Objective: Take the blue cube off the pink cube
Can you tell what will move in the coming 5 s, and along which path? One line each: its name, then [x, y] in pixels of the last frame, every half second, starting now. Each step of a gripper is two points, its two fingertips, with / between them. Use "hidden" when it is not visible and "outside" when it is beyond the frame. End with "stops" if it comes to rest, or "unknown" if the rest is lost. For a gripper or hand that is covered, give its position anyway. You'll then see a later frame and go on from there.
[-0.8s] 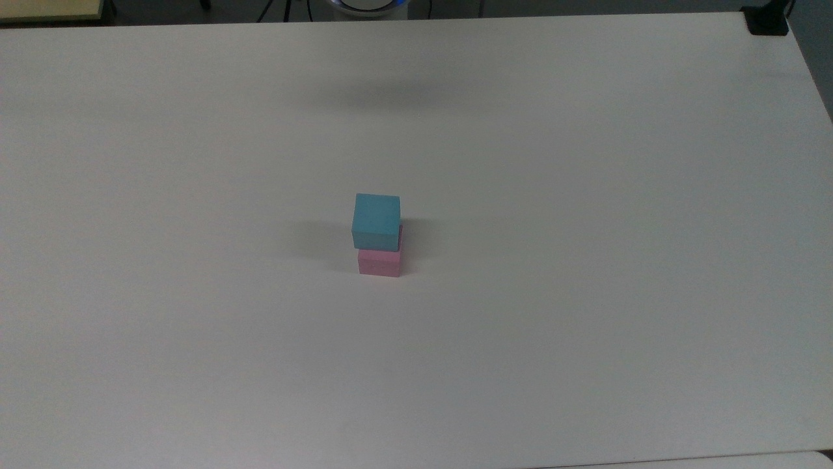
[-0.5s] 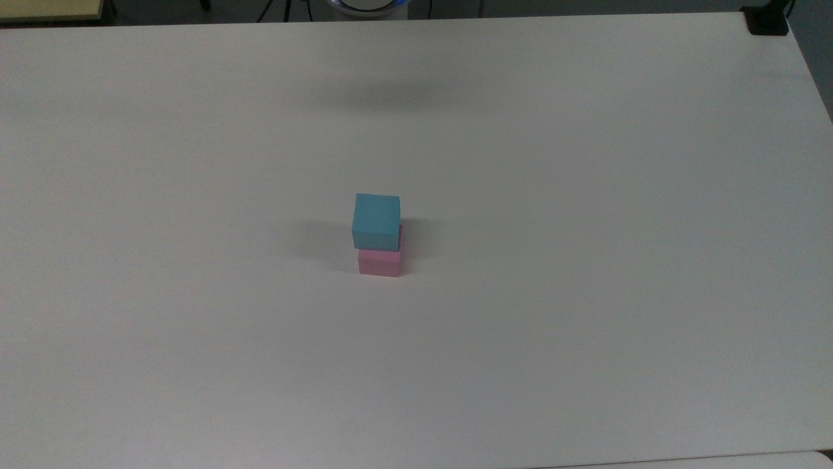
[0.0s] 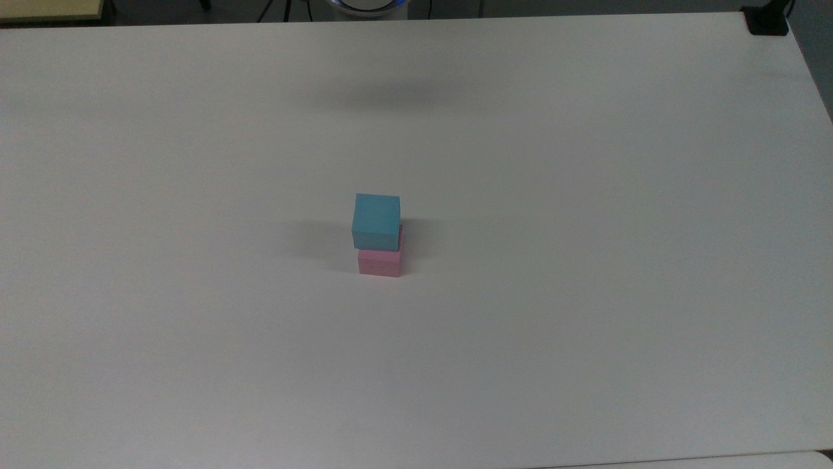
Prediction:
blue cube: [376, 223] [376, 223] [376, 223] [376, 223] [376, 223] [376, 223] [374, 223] [376, 223] [373, 223] [368, 221] [303, 162]
black robot gripper: outside outside [276, 94]/[350, 85] [318, 154]/[388, 152] [349, 196]/[417, 200] [355, 206]/[420, 211] [352, 208]/[416, 213] [341, 208]/[406, 216] [343, 210]/[398, 218] [345, 209]/[390, 218] [277, 152]/[325, 161]

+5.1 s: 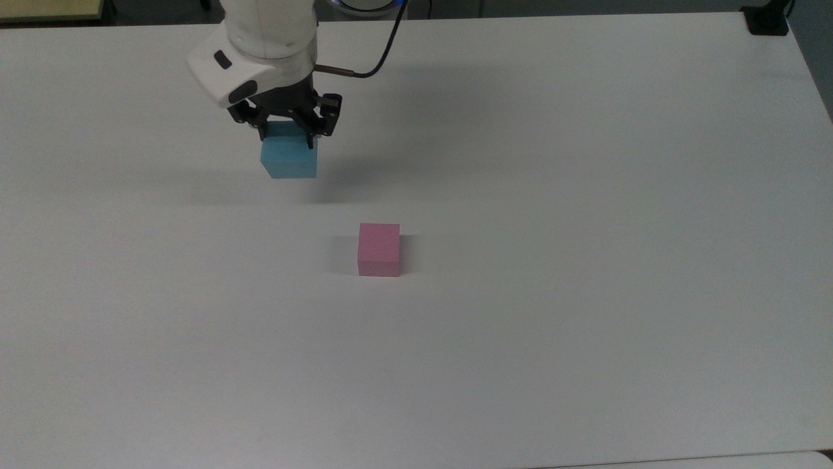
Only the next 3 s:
black robot gripper: [263, 139]/[311, 149] [262, 130]/[306, 138] [269, 155]/[312, 161] [256, 147]/[319, 155] [241, 68]/[312, 78] [235, 25]/[311, 41] [230, 16]/[309, 28]

